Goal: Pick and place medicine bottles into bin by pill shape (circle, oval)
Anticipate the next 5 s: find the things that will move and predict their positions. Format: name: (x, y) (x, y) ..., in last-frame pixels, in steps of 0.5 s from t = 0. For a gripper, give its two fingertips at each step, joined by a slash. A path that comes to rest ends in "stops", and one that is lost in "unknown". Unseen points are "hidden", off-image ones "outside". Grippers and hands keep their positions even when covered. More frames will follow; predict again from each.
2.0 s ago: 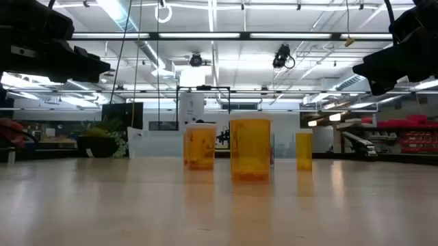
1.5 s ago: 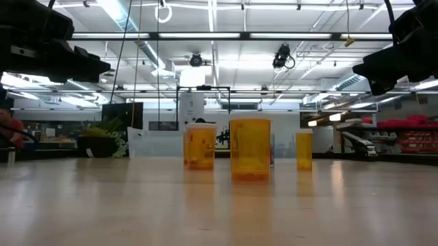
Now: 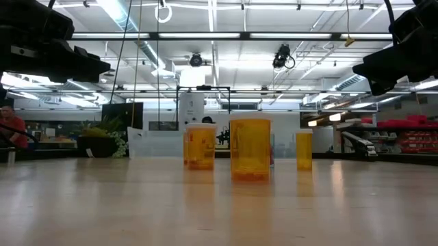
robot's left gripper: (109, 68)/(107, 68) (109, 68)/(107, 68) (110, 65)/(108, 65) (111, 57)/(109, 56) (114, 9)/(113, 8) (150, 25)/(150, 24) (185, 47)/(185, 45) (189, 83)/(192, 79) (171, 119)/(180, 111) (173, 142)/(183, 135) (192, 136)/(200, 131)

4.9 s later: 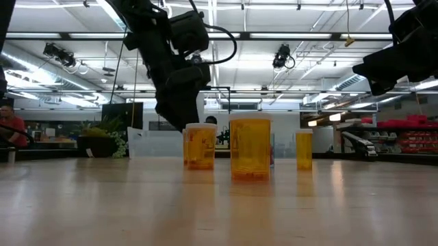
small amber pill bottle: (194, 147) (194, 147) (194, 147) (192, 138) (212, 94) (192, 107) (193, 125) (194, 143) stops
robot's left gripper: (190, 137)/(198, 132) (195, 137)/(203, 133) (196, 139)/(202, 137) (195, 131)/(201, 128) (213, 89)/(219, 84) (191, 102)/(199, 100) (186, 122)/(196, 119) (192, 140)/(202, 139) (190, 139)/(200, 139) (191, 129)/(203, 128) (205, 105)/(213, 98)

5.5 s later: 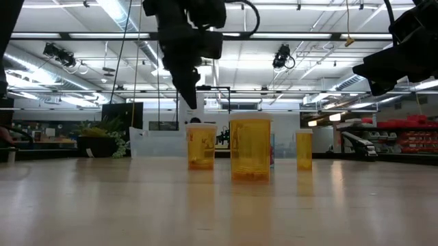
amber pill bottle with white cap: (201, 146) (201, 146) (201, 145) (199, 141) (197, 137) (181, 132) (162, 127) (153, 116) (169, 112) (168, 124) (165, 136)
robot's left gripper: (194, 108)/(191, 100) (191, 119)/(179, 114) (196, 148)/(185, 147) (205, 145)/(196, 144) (200, 140)/(192, 139) (168, 131)/(162, 128) (148, 127)/(144, 124) (149, 115)/(148, 112) (167, 111)/(169, 110) (162, 123)/(166, 123) (162, 133)/(167, 134)

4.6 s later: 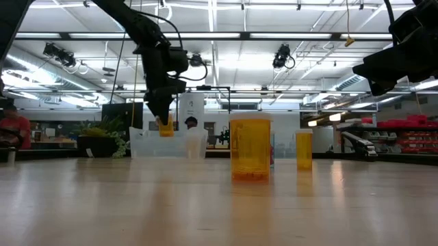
amber pill bottle with white cap: (166, 126) (165, 138) (165, 145) stops
amber pill bottle with white cap: (250, 147) (250, 147) (250, 147) (250, 147) (250, 147) (250, 147) (250, 147) (255, 147) (261, 148) (258, 146) (249, 140)
robot's left gripper: (162, 124)/(166, 125) (161, 136)/(166, 137) (161, 137)/(167, 138) (170, 126)/(177, 126) (203, 116)/(206, 110) (221, 103)/(220, 92) (226, 119)/(218, 108) (236, 140)/(226, 132) (263, 140)/(253, 135) (268, 137)/(259, 132) (261, 138)/(254, 132)

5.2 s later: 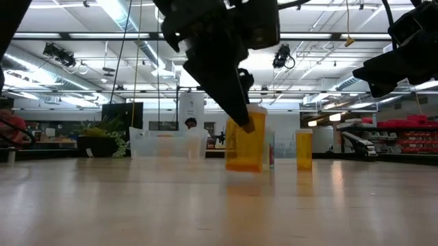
amber pill bottle with white cap: (246, 138) (213, 130) (181, 121) (162, 119) (162, 122) (176, 122) (187, 127) (186, 136) (189, 141) (191, 145) (191, 145)
robot's left gripper: (249, 130)/(242, 123) (219, 103)/(214, 97) (174, 108)/(167, 108) (167, 114)/(163, 114) (166, 116)/(164, 117) (183, 116)/(183, 117) (190, 116)/(192, 115) (188, 133)/(190, 132) (190, 134)/(193, 133) (187, 133)/(191, 132) (172, 113)/(175, 106)

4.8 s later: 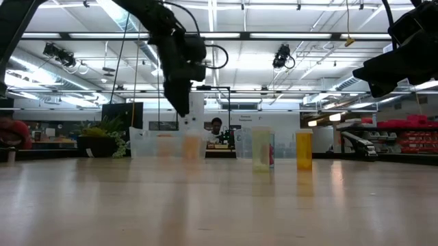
amber pill bottle with white cap: hidden hidden hidden hidden hidden hidden hidden hidden hidden (7, 130) (80, 131)
robot's left gripper: (184, 117)/(187, 114) (166, 103)/(167, 89) (131, 74)/(124, 48) (36, 51)/outside outside outside outside outside outside outside (100, 129)/(90, 123)

